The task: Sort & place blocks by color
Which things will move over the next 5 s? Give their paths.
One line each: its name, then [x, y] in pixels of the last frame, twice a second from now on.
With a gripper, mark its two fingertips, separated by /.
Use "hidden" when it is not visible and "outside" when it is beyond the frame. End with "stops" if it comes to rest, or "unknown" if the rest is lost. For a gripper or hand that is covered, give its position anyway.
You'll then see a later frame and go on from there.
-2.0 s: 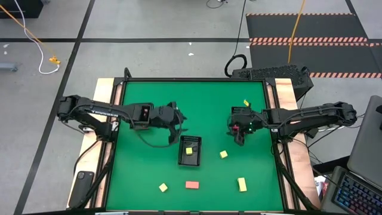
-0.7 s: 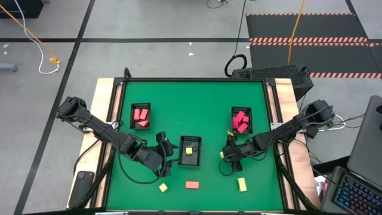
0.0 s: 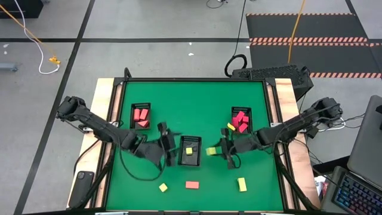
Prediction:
small yellow cube: [211, 151] [193, 147] [193, 145] stops
long yellow block: [242, 185] [242, 185] [242, 185] [242, 185] [242, 185] [242, 185] [241, 185] [240, 187] [238, 189] [216, 174] [203, 164]
robot's left gripper: [183, 134]/[186, 146] [187, 118]/[190, 129] [185, 119]/[188, 131] [185, 120]/[188, 131] [185, 119]/[188, 131] [182, 125]/[185, 135] [181, 135]/[183, 146] [180, 140]/[182, 151] [180, 141]/[182, 153] [179, 144]/[180, 156] [183, 143]/[184, 155]
robot's right gripper: [212, 154]/[211, 149] [193, 150]/[193, 145] [194, 151]/[194, 140] [221, 156]/[222, 145] [237, 175]/[240, 167] [241, 181]/[250, 178] [239, 186]/[248, 183] [242, 187]/[247, 185] [235, 188]/[239, 186] [209, 173]/[211, 169] [197, 153]/[199, 149]

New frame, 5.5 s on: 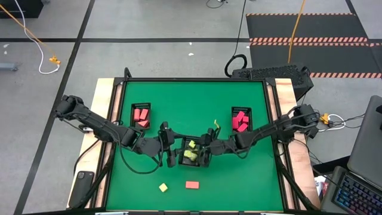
small yellow cube: [163, 188] [163, 188] [163, 188] [163, 188] hidden hidden hidden hidden [192, 156] [190, 157] [187, 159]
robot's left gripper: [186, 136]/[189, 148] [176, 137]/[180, 146] [163, 168]/[165, 178] [165, 179]/[164, 190] [165, 185]/[160, 196] [167, 183]/[162, 192] [168, 182]/[163, 190] [176, 171]/[174, 177] [190, 154]/[189, 159] [183, 144]/[184, 160] [174, 145]/[175, 156]
robot's right gripper: [192, 151]/[194, 144] [194, 149]/[196, 139] [199, 152]/[199, 142] [200, 152]/[200, 142] [202, 152]/[202, 142] [202, 152]/[202, 142] [203, 152]/[203, 142] [204, 151]/[204, 141] [209, 150]/[210, 140] [214, 147]/[215, 137] [215, 147]/[216, 139]

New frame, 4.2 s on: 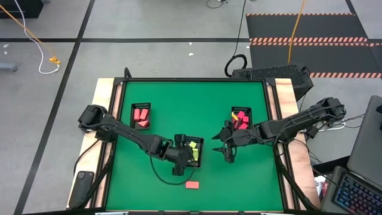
robot's left gripper: [191, 149]/[190, 162] [174, 142]/[175, 157] [176, 146]/[177, 157] [178, 151]/[179, 163] [176, 149]/[176, 160] [180, 152]/[180, 163] [176, 154]/[176, 166] [178, 172]/[178, 185] [190, 181]/[190, 194] stops

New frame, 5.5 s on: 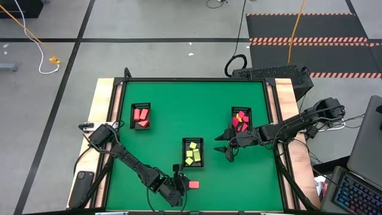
salmon pink block: [193, 185] [181, 163] [148, 119] hidden hidden [142, 123] hidden hidden hidden hidden hidden
robot's left gripper: [191, 182]/[190, 188] [181, 159]/[181, 165] [139, 119]/[143, 122] [131, 115]/[135, 119] [132, 112]/[143, 119] [142, 111]/[150, 118] [178, 113]/[181, 120] [180, 117]/[180, 121] [178, 122]/[178, 125] [178, 125]/[178, 125] [178, 127]/[178, 127]
robot's right gripper: [213, 148]/[214, 140] [213, 148]/[214, 140] [213, 148]/[214, 140] [213, 148]/[214, 140] [213, 148]/[214, 140] [213, 148]/[214, 140] [214, 141]/[214, 132] [216, 128]/[218, 120] [215, 124]/[217, 119] [215, 123]/[215, 123] [216, 124]/[216, 124]

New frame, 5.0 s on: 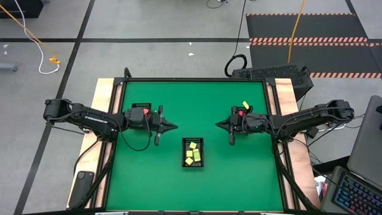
robot's left gripper: [178, 127]/[178, 127] [170, 126]/[170, 126] [159, 124]/[159, 124] [154, 125]/[154, 125] [152, 123]/[152, 123] [152, 126]/[152, 126] stops
robot's right gripper: [216, 124]/[216, 124] [227, 122]/[227, 122] [237, 122]/[237, 122] [239, 123]/[239, 123] stops

